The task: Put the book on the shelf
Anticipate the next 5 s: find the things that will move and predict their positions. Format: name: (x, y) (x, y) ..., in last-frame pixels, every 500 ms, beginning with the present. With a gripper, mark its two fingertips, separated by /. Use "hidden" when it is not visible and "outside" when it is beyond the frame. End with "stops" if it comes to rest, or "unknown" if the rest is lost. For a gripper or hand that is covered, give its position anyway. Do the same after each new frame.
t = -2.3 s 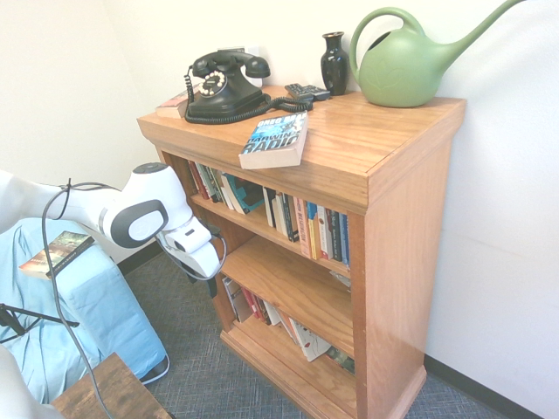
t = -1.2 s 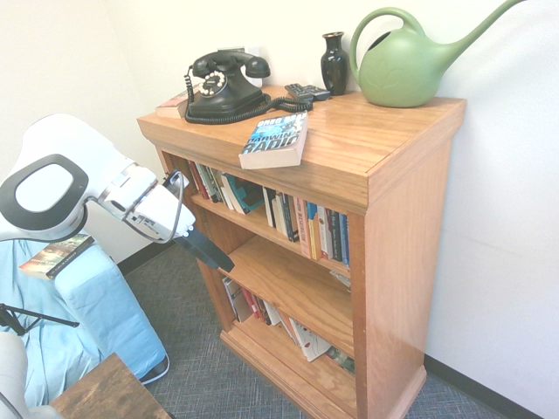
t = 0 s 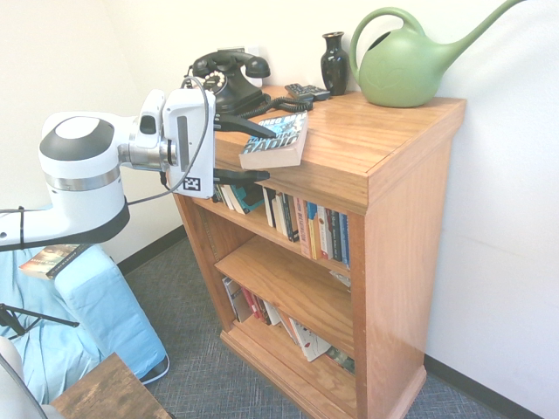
blue paperback book (Darwin's Radio): (275, 141) (275, 141) (275, 141) (275, 140) (276, 140) (238, 161) (199, 182) (161, 203) (182, 215) (203, 228) (215, 236)
gripper: (274, 136)/(269, 173) (289, 134)/(283, 171) (287, 132)/(282, 169) (289, 133)/(285, 167) (289, 142)/(287, 157) (287, 144)/(286, 152) (220, 173)/(218, 178) (163, 230)/(160, 232) (188, 242)/(184, 243) (199, 244)/(195, 245) (220, 260)/(215, 261)

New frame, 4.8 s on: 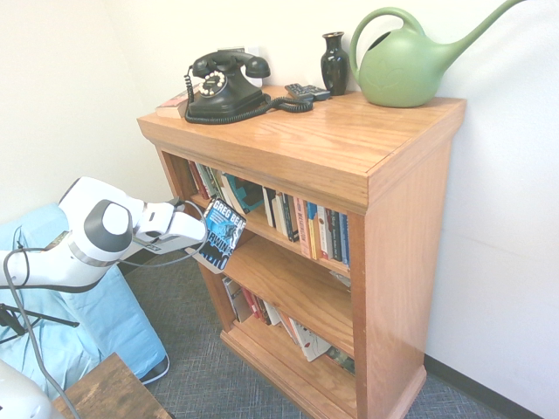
blue paperback book (Darwin's Radio): (216, 235) (213, 238) (209, 224) (211, 223) (210, 218) (216, 211) (230, 203) (239, 199) stops
gripper: (218, 256)/(214, 257) (215, 257)/(211, 258) (213, 248)/(209, 248) (212, 244)/(208, 244) (204, 235)/(200, 235) (219, 234)/(215, 233) (230, 221)/(226, 221) (240, 219)/(236, 218) (242, 214)/(238, 214) stops

